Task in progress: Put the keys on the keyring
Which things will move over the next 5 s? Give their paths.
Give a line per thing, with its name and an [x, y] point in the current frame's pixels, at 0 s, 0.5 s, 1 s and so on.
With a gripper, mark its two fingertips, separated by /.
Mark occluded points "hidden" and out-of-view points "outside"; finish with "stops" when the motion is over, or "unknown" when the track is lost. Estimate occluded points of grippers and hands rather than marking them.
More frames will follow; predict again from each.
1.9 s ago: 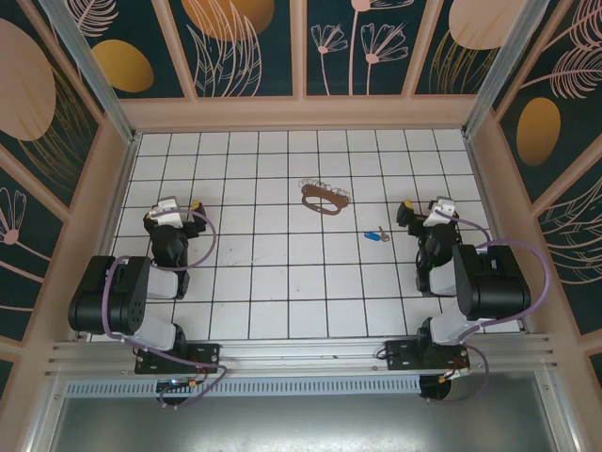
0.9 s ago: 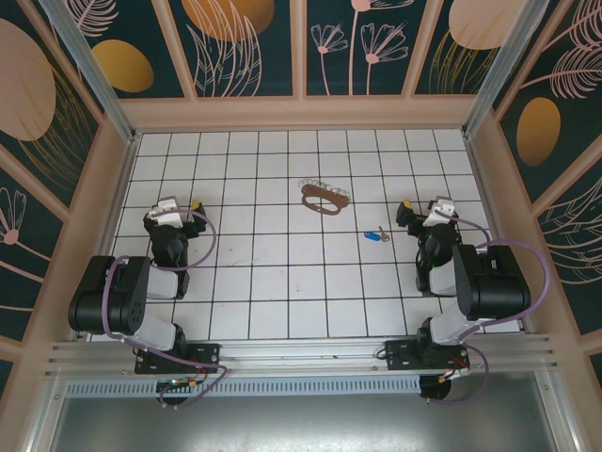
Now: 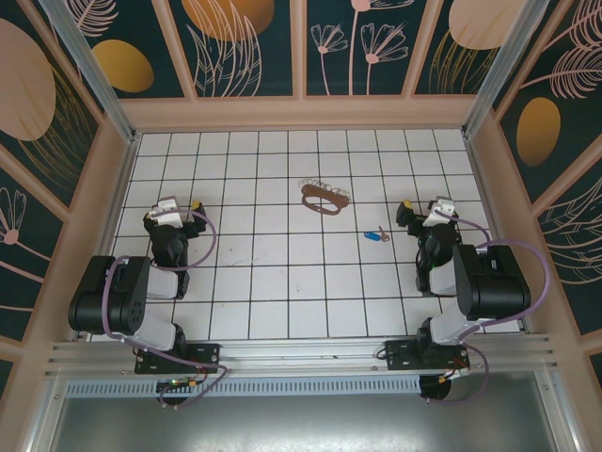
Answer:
metal key holder with rings: [325, 196] [325, 196] [325, 196] [325, 196] [325, 196] [325, 196] [325, 196] [325, 196] [323, 198] [310, 209] [297, 236]
robot's left gripper: [160, 209]/[193, 202] [160, 202]/[193, 197] [166, 181]/[196, 171] [250, 170]/[278, 167] [291, 176]/[311, 179] [297, 182]/[307, 185] [301, 187]/[307, 189] [302, 188]/[304, 189] [300, 191]/[300, 191] [296, 189]/[296, 189] [294, 212]/[294, 212]
robot's right gripper: [410, 201]/[441, 206] [412, 197]/[444, 204] [399, 161]/[434, 168] [354, 178]/[380, 181] [348, 185]/[373, 187] [351, 186]/[377, 189] [354, 185]/[380, 188] [362, 176]/[389, 179] [367, 173]/[393, 177] [364, 175]/[390, 177] [337, 196]/[353, 183]

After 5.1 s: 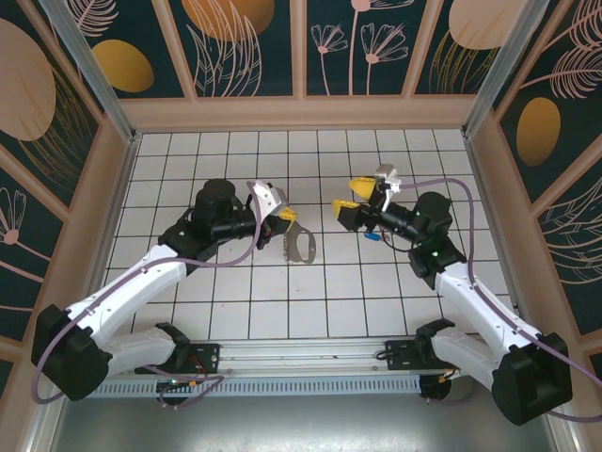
metal key holder with rings: [298, 244] [288, 254] [294, 250] [296, 252] [296, 266] [289, 263] [289, 254] [289, 246] [290, 250] [292, 253] [296, 257]
robot's left gripper: [295, 215]/[295, 215] [293, 228]/[293, 228] [291, 234]/[291, 234] [292, 235]/[292, 235] [292, 235]/[292, 235] [292, 234]/[292, 234] [287, 224]/[290, 239] [285, 232]/[286, 241] [288, 231]/[289, 243] [290, 237]/[290, 237] [289, 235]/[289, 235]
robot's right gripper: [335, 201]/[349, 184] [315, 230]/[319, 213] [302, 242]/[304, 231] [296, 240]/[298, 230] [296, 241]/[297, 231] [292, 240]/[292, 233] [293, 238]/[293, 238] [300, 236]/[300, 236] [299, 239]/[299, 239] [300, 239]/[300, 238] [303, 243]/[306, 227]

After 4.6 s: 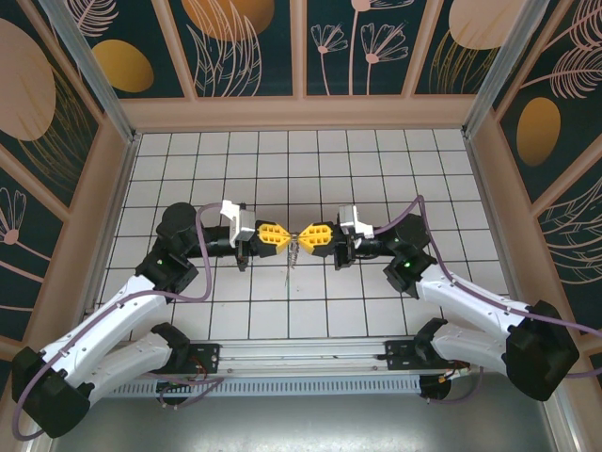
metal key holder with rings: [293, 254] [297, 258] [301, 262] [293, 260] [293, 267] [301, 268] [299, 268] [293, 265] [293, 265] [295, 264] [296, 258]
robot's left gripper: [290, 237]/[290, 237] [289, 234]/[289, 234] [291, 244]/[291, 244] [292, 245]/[292, 245] [293, 247]/[293, 247] [293, 242]/[294, 249] [295, 247]/[295, 247] stops
robot's right gripper: [300, 239]/[300, 238] [307, 242]/[311, 226] [306, 246]/[310, 236] [302, 252]/[305, 243] [298, 246]/[299, 243] [297, 247]/[297, 247] [298, 248]/[298, 247] [303, 252]/[305, 242] [298, 249]/[299, 243] [294, 242]/[294, 242] [296, 231]/[296, 230]

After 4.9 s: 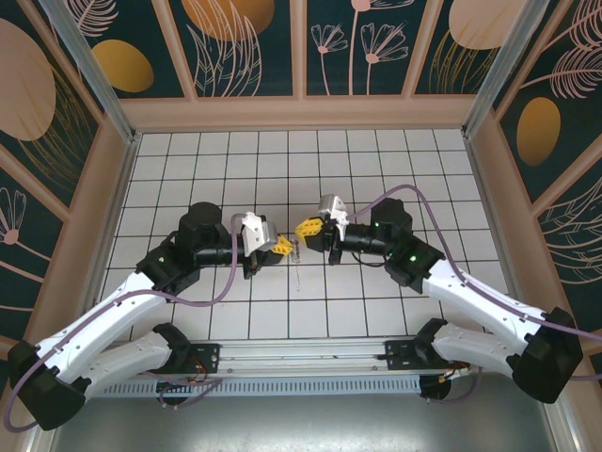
metal key holder with rings: [296, 257] [296, 261] [295, 265] [294, 268] [294, 278] [293, 286] [292, 289] [289, 288] [290, 280] [295, 268] [291, 264]
robot's left gripper: [292, 248]/[292, 248] [293, 250]/[293, 250] [294, 250]/[294, 250] [294, 249]/[294, 249] [293, 254]/[293, 254] [289, 265]/[289, 265] [289, 267]/[289, 267] [289, 267]/[289, 267] [288, 265]/[288, 265] [291, 251]/[291, 251] [290, 247]/[290, 247]
robot's right gripper: [297, 232]/[297, 232] [304, 243]/[307, 232] [299, 251]/[300, 241] [295, 250]/[296, 248] [295, 255]/[295, 255] [290, 270]/[290, 270] [291, 278]/[290, 270] [292, 274]/[292, 273] [290, 272]/[290, 269] [302, 272]/[303, 255] [306, 256]/[310, 241]

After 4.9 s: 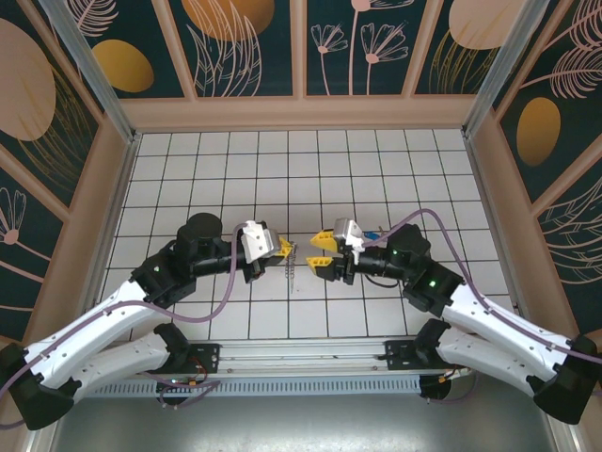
robot's left gripper: [290, 247]/[290, 247] [290, 244]/[290, 244] [306, 237]/[306, 237] [317, 234]/[317, 234] [313, 234]/[322, 242] [264, 244]/[288, 251] [256, 253]/[271, 253] [260, 257]/[268, 256] [263, 259]/[269, 259] [266, 257]/[269, 257] [266, 252]/[266, 252]
robot's right gripper: [307, 259]/[311, 243] [319, 235]/[327, 225] [340, 221]/[349, 214] [347, 218]/[358, 211] [350, 217]/[361, 211] [341, 223]/[358, 213] stops

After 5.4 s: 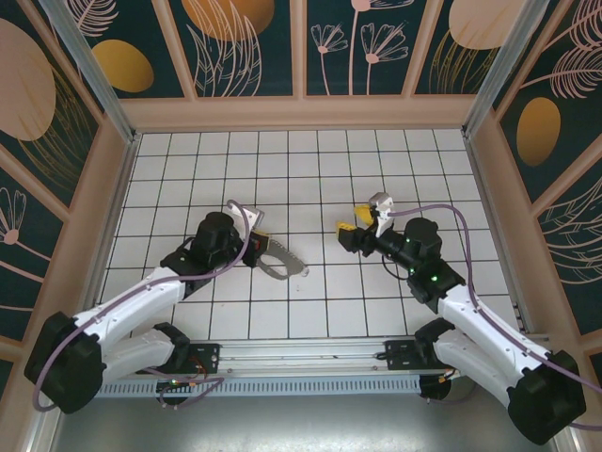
metal key holder with rings: [280, 259] [289, 250] [295, 265] [299, 277] [295, 276] [296, 268] [297, 262] [294, 273] [295, 266] [298, 273] [302, 288]
robot's left gripper: [268, 237]/[268, 237] [279, 229]/[279, 229] [292, 244]/[292, 244] [293, 250]/[293, 250] [294, 251]/[294, 251] [295, 253]/[295, 253] [294, 250]/[294, 250] [294, 250]/[294, 250] [293, 248]/[293, 248] [283, 244]/[287, 260] [287, 246]/[289, 262]
robot's right gripper: [337, 223]/[354, 210] [317, 242]/[325, 222] [302, 249]/[304, 239] [297, 252]/[299, 244] [299, 254]/[301, 246] [301, 258]/[303, 247] [301, 263]/[303, 251] [297, 255]/[300, 243] [295, 251]/[295, 249] [300, 255]/[300, 254] [303, 263]/[303, 263]

